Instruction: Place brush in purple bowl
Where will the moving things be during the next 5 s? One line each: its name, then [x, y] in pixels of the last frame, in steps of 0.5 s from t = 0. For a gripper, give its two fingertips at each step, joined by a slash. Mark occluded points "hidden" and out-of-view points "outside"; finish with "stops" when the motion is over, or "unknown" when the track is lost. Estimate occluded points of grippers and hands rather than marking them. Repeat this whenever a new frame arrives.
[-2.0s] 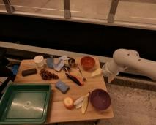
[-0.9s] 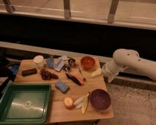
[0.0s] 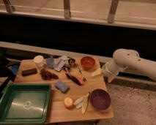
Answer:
robot's right gripper: [94, 76]/[110, 81] [90, 76]/[105, 79] [73, 75]/[88, 76] [72, 75]/[87, 76] [66, 71]/[80, 70] [64, 69]/[77, 69] [60, 68]/[74, 66] [57, 68]/[71, 65] [56, 70]/[70, 67] [57, 70]/[70, 67] [58, 74]/[71, 71]

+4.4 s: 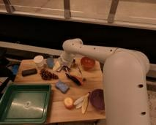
black-handled brush: [72, 75] [72, 75] [72, 75] [72, 75] [68, 77] [67, 78] [67, 75] [68, 70] [74, 70] [84, 75] [89, 84]
orange carrot: [78, 79] [78, 78] [78, 78] [78, 77] [73, 79] [71, 80] [68, 83] [67, 85] [69, 84] stops
robot's right gripper: [56, 70]/[70, 67] [58, 73]/[71, 70] [60, 76]/[73, 72] [60, 77]/[73, 74] [63, 77]/[70, 75] [66, 77]/[66, 77] [66, 76]/[67, 75] [67, 68]/[68, 67] [73, 68]/[74, 68] [83, 72]/[84, 72] [91, 80]/[92, 80]

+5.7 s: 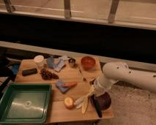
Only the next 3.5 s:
black-handled brush: [96, 99] [96, 99] [97, 101] [98, 103] [97, 103] [97, 103] [97, 101] [98, 101]
robot's right gripper: [95, 94]/[96, 94] [95, 94]/[96, 94] [97, 95]/[98, 96] [98, 97]/[99, 97] [93, 97]/[102, 98] [89, 96]/[106, 98] [89, 93]/[106, 96] [90, 81]/[107, 85]

